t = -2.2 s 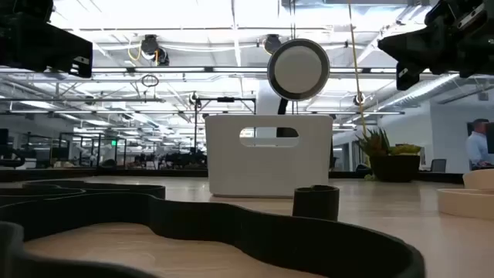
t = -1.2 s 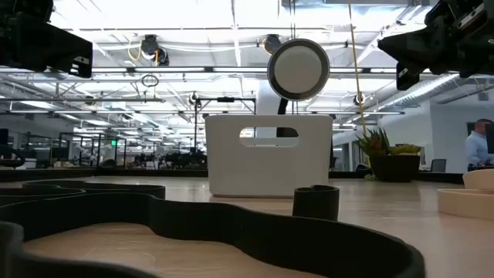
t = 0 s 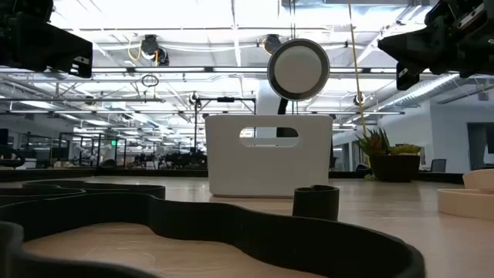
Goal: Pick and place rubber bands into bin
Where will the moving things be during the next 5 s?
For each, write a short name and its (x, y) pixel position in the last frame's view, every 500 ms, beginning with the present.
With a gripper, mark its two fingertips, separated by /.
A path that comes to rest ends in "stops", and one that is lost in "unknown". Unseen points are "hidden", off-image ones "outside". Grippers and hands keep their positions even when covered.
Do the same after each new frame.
tan rubber band: (480, 181) (480, 181) (480, 181) (480, 181) (480, 181) (480, 181) (480, 181) (480, 181) (480, 181) (480, 181) (466, 169)
robot's left gripper: (91, 46)/(85, 45) (91, 47)/(85, 45) (91, 47)/(85, 45) (92, 26)/(87, 24) outside outside (101, 5)/(98, 2) stops
robot's right gripper: (382, 54)/(382, 54) (382, 54)/(382, 54) (382, 55)/(382, 55) (382, 55)/(382, 55) (382, 55)/(382, 55) (377, 42)/(376, 43) (400, 51)/(387, 55) outside/(457, 125) outside/(461, 168) outside/(469, 190) (465, 165)/(464, 165)

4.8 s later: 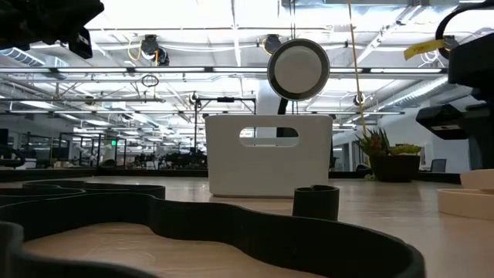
tan rubber band: (479, 181) (448, 151) (417, 120) (361, 107) (305, 94) (272, 86) hidden hidden hidden hidden hidden
robot's left gripper: (102, 6)/(98, 3) (102, 7)/(98, 3) (102, 7)/(98, 3) (102, 6)/(98, 3) (105, 10)/(102, 7) (106, 13)/(103, 10) (106, 14)/(103, 11) (106, 15)/(103, 12) (107, 23)/(104, 20) (107, 26)/(104, 23) (100, 32)/(96, 29)
robot's right gripper: (487, 185)/(483, 185) (408, 101)/(408, 101) (383, 87)/(383, 87) (339, 5)/(339, 6) (296, 25)/(296, 25) (270, 78)/(270, 78) (273, 95)/(272, 95) (274, 76)/(271, 77) (327, 18)/(325, 20) (354, 41)/(354, 41) (368, 58)/(368, 58)

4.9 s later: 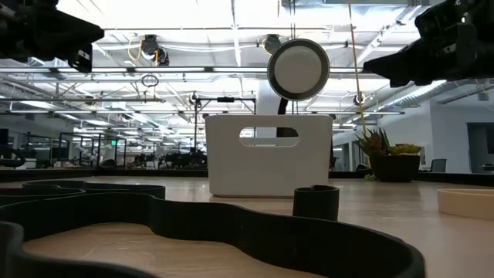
black rubber band: (94, 191) (94, 191) (94, 191) (94, 191) (94, 191) (94, 190) (107, 130) (120, 102) (150, 68) (221, 70) (263, 109)
robot's left gripper: (102, 33)/(98, 30) (118, 33)/(115, 30) (169, 46)/(169, 46) (141, 142)/(128, 137) (136, 192)/(101, 200) (116, 194)/(104, 197) (155, 73)/(154, 73) (135, 42)/(134, 42) (152, 51)/(152, 51) (233, 22)/(233, 22) (266, 92)/(266, 91)

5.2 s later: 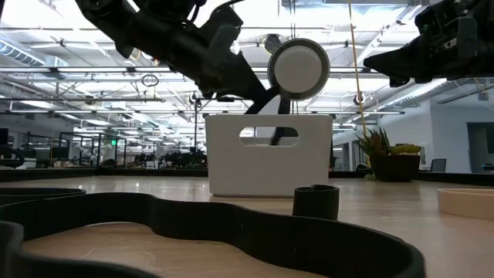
robot's left gripper: (264, 96)/(266, 95) (257, 71)/(262, 63) (189, 32)/(189, 32) (153, 64)/(153, 63) (139, 47)/(139, 47) (138, 54)/(137, 54) (138, 56)/(137, 55) (138, 58)/(137, 57) (138, 58)/(137, 57) (138, 60)/(136, 58) (138, 62)/(136, 61)
robot's right gripper: (367, 56)/(367, 56) (367, 56)/(367, 56) (367, 57)/(367, 58) (367, 57)/(367, 58) (368, 61)/(368, 61) (370, 57)/(370, 57) (384, 18)/(378, 21) (461, 43)/(408, 52) (486, 152)/(423, 141) (481, 214)/(428, 194) (448, 205)/(446, 205)

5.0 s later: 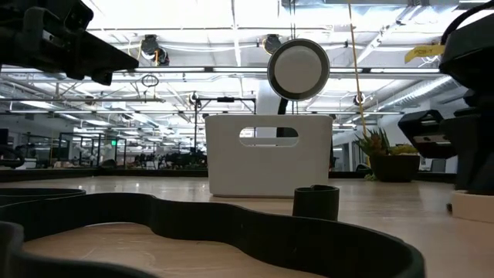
tan rubber band: (474, 205) (449, 165) (424, 124) (427, 115) (396, 89) (345, 62) (292, 85) (284, 126) hidden hidden hidden
robot's left gripper: (138, 62)/(136, 61) (138, 63)/(136, 62) (138, 68)/(136, 67) (139, 69)/(137, 68) (139, 69)/(137, 68) (139, 68)/(137, 66) (139, 68)/(137, 67) (139, 69)/(137, 68) (139, 69)/(137, 68) (138, 73)/(137, 72) (139, 73)/(137, 72)
robot's right gripper: (448, 205)/(446, 205) (396, 55)/(395, 55) (394, 31)/(394, 31) (398, 61)/(398, 61) (388, 22)/(388, 22) (328, 8)/(328, 8) (279, 36)/(279, 36) (277, 93)/(277, 93) (278, 86)/(275, 91) (290, 31)/(288, 34) (341, 23)/(341, 23)

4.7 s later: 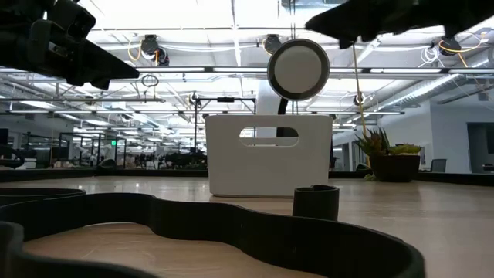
black rubber band: (39, 198) (39, 198) (39, 198) (39, 198) (39, 198) (39, 198) (39, 198) (39, 198) (49, 184) (128, 46) (121, 53)
robot's left gripper: (138, 73)/(137, 72) (139, 74)/(138, 73) (139, 76)/(137, 75) (135, 89)/(134, 88) (131, 69)/(131, 68) (59, 104)/(56, 102) (26, 160)/outside (13, 211)/outside (39, 170)/(36, 170) (142, 2)/(141, 2) (131, 14)/(131, 14)
robot's right gripper: (309, 23)/(308, 23) (356, 38)/(356, 38) (370, 38)/(370, 38) (379, 36)/(379, 36) (378, 45)/(378, 45) (379, 34)/(379, 34) (379, 35)/(379, 35) (378, 37)/(378, 37) (378, 37)/(378, 37) (378, 38)/(378, 38) (377, 42)/(377, 42)

